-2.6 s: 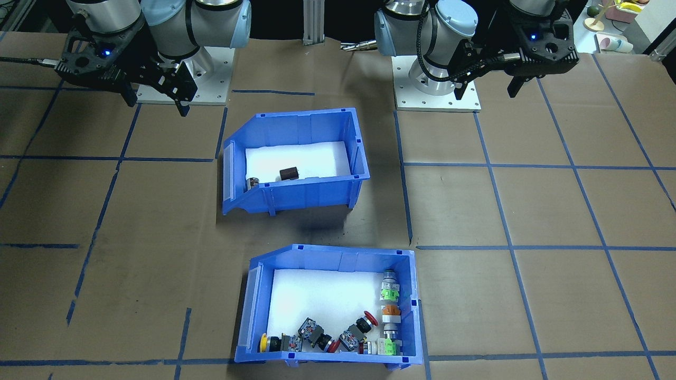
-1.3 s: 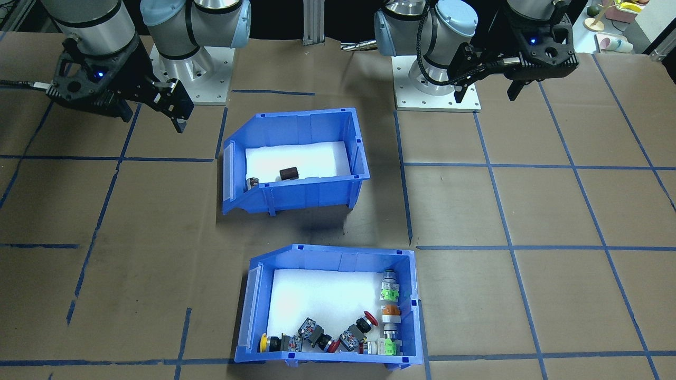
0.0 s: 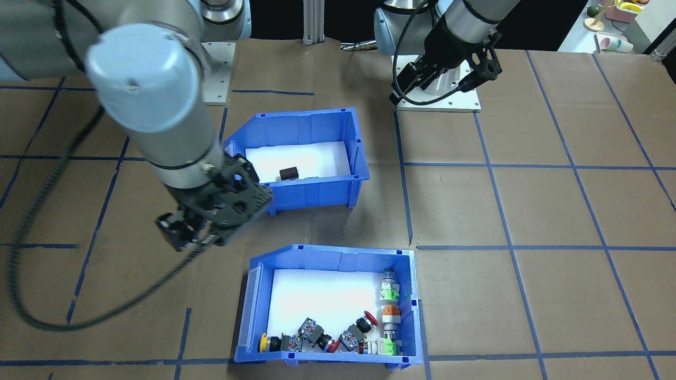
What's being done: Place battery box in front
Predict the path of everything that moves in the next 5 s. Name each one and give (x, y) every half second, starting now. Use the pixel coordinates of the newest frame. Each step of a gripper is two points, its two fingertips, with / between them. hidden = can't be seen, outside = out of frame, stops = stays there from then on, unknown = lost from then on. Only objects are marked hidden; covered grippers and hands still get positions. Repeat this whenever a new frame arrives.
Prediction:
blue bin with black batteries: (296, 161) (296, 161) (296, 161) (296, 161) (296, 161) (296, 161) (296, 161) (295, 166) (306, 177) (328, 192) (380, 226)
blue bin with colored push buttons: (331, 305) (331, 305) (331, 305) (331, 305) (320, 308) (300, 313) (281, 319) (186, 318) (100, 291) (66, 239) (69, 212)
left gripper: (190, 247)/(225, 239) (260, 256)/(282, 247) (331, 264)/(338, 255) (356, 275)/(358, 266) (347, 281)/(349, 274) (327, 284)/(329, 277) (307, 286)/(308, 280) (198, 284)/(200, 277) (90, 256)/(94, 249) (36, 202)/(41, 196) (41, 173)/(46, 168)
right gripper: (397, 102)/(463, 91) (378, 98)/(425, 94) (360, 94)/(388, 96) (343, 97)/(357, 100) (332, 103)/(340, 104) (325, 110)/(331, 110) (317, 118)/(322, 115) (299, 124)/(303, 121) (300, 135)/(303, 131) (329, 150)/(331, 145) (378, 180)/(381, 174)

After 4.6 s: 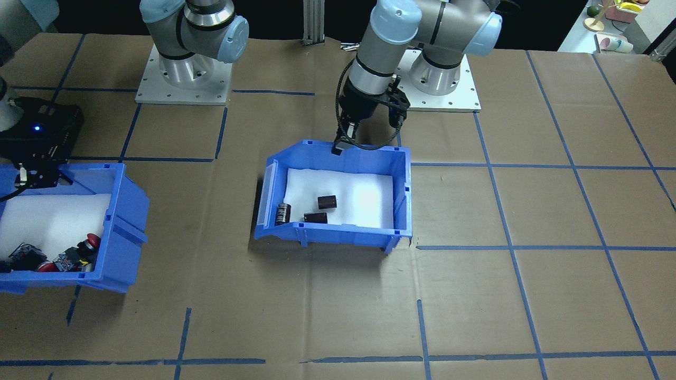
blue bin with black batteries: (334, 196) (394, 236) (395, 273) (348, 309) (338, 317) (336, 319) stops
blue bin with colored push buttons: (57, 227) (73, 207) (91, 185) (112, 160) (150, 157) (192, 159) (235, 161) (256, 167) (276, 173) stops
left gripper: (23, 189)/(27, 184) (47, 168)/(52, 163) (72, 144)/(76, 140) (96, 118)/(99, 113) (144, 116)/(146, 112) (196, 120)/(198, 115) (249, 123)/(250, 119) (271, 130)/(272, 126) (291, 138)/(291, 133) (275, 137)/(272, 130) (257, 136)/(250, 125)
right gripper: (336, 154)/(338, 149) (392, 188)/(395, 182) (394, 224)/(397, 218) (351, 261)/(354, 255) (352, 258)/(355, 251) (362, 245)/(366, 238) (372, 233)/(377, 225) (403, 184)/(431, 178) (435, 131)/(487, 129) (444, 118)/(498, 116) (449, 108)/(504, 108)

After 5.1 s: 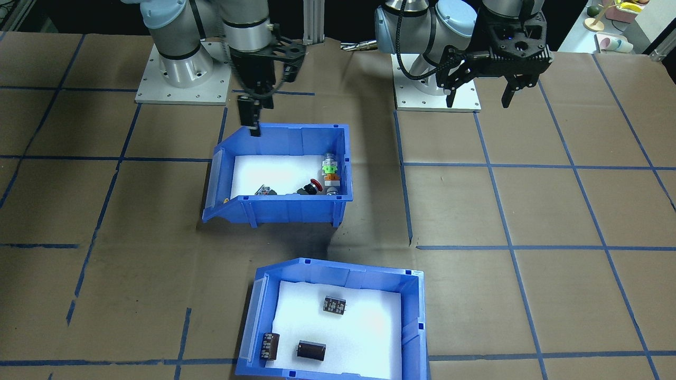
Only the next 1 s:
left gripper: (255, 136)/(247, 125) (198, 140)/(220, 134) (141, 143)/(193, 144)

